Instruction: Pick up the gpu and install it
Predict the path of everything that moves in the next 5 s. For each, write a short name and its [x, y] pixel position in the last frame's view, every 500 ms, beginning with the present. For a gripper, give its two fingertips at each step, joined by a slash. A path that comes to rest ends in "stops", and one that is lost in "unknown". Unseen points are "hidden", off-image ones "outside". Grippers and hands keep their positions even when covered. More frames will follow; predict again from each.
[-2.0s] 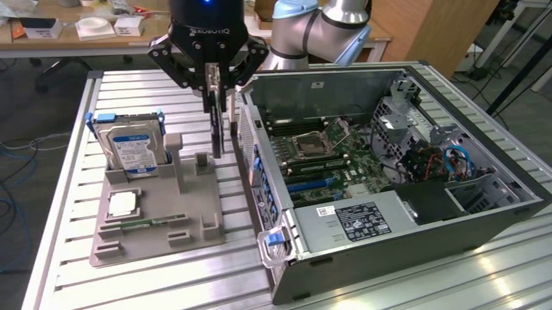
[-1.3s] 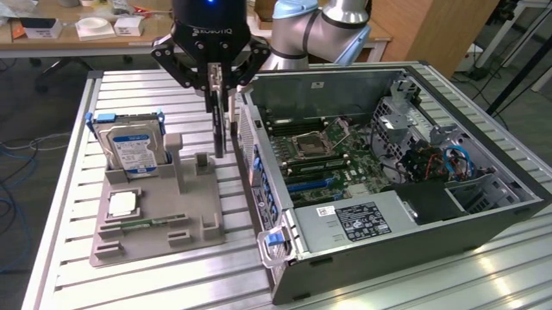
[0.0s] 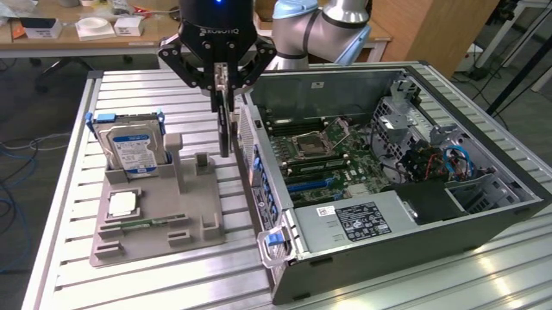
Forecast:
graphics card: [223, 109] [227, 109] [230, 108] [233, 108] [237, 108] [240, 107] [243, 107] [246, 107] [249, 107] [252, 106] [254, 106]
gripper: [228, 109]/[216, 110] [231, 109]/[219, 109] [234, 109]/[222, 109] [237, 108]/[225, 109] [240, 108]/[228, 109] [243, 108]/[231, 108] [246, 108]/[234, 108] [248, 107]/[237, 108] [251, 107]/[239, 108] [253, 107]/[242, 107] [256, 107]/[244, 107]

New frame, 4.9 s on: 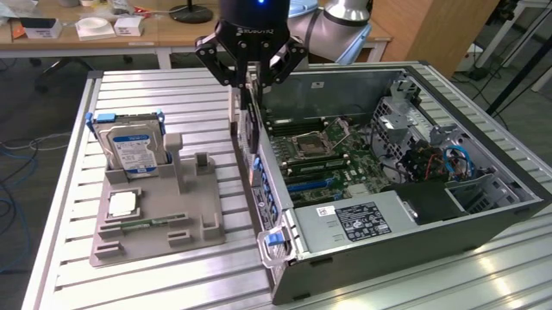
graphics card: [254, 106] [256, 106] [258, 106] [260, 106] [263, 106] [265, 106] [268, 106] [271, 106] [274, 106] [277, 106] [279, 106]
gripper: [255, 107]/[244, 107] [257, 107]/[246, 107] [259, 106]/[248, 107] [261, 106]/[250, 107] [263, 106]/[252, 107] [266, 106]/[254, 106] [268, 106]/[257, 106] [271, 105]/[260, 106] [274, 105]/[263, 106] [277, 105]/[266, 105] [279, 105]/[268, 105]

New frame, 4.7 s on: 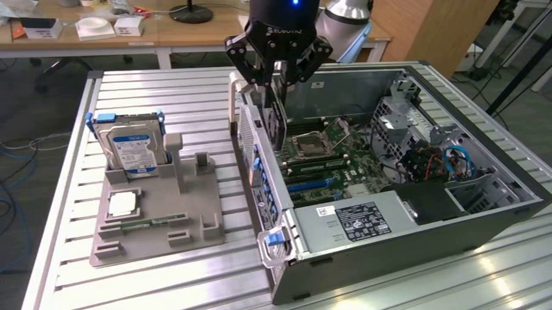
graphics card: [278, 106] [280, 105] [283, 105] [287, 105] [290, 105] [293, 104] [297, 104] [300, 104] [303, 104] [306, 103] [309, 103]
gripper: [278, 105]/[266, 105] [280, 105]/[269, 105] [283, 104]/[272, 105] [287, 104]/[276, 105] [290, 104]/[279, 104] [293, 103]/[282, 104] [296, 103]/[285, 104] [299, 103]/[288, 104] [302, 103]/[291, 103] [305, 102]/[294, 103] [308, 102]/[297, 103]

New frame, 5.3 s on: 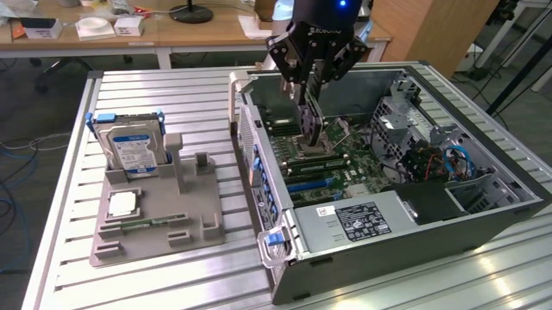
graphics card: [310, 103] [314, 103] [318, 102] [321, 102] [325, 102] [328, 102] [331, 101] [334, 101] [337, 101] [340, 100] [343, 100]
gripper: [310, 102]/[299, 103] [313, 102]/[303, 102] [317, 101]/[306, 102] [320, 101]/[310, 102] [324, 101]/[314, 101] [327, 100]/[317, 101] [330, 100]/[320, 101] [334, 100]/[324, 100] [337, 100]/[327, 100] [340, 99]/[330, 100] [343, 99]/[333, 100]

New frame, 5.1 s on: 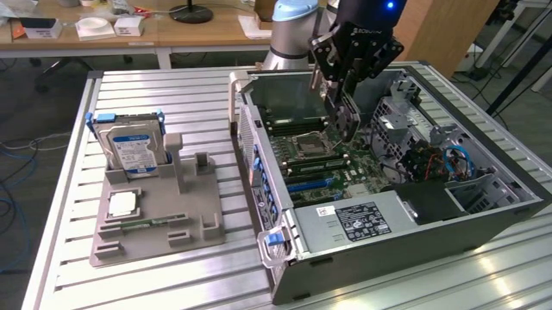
gripper: [343, 99]/[334, 100] [346, 99]/[337, 99] [350, 98]/[340, 99] [353, 98]/[343, 99] stops

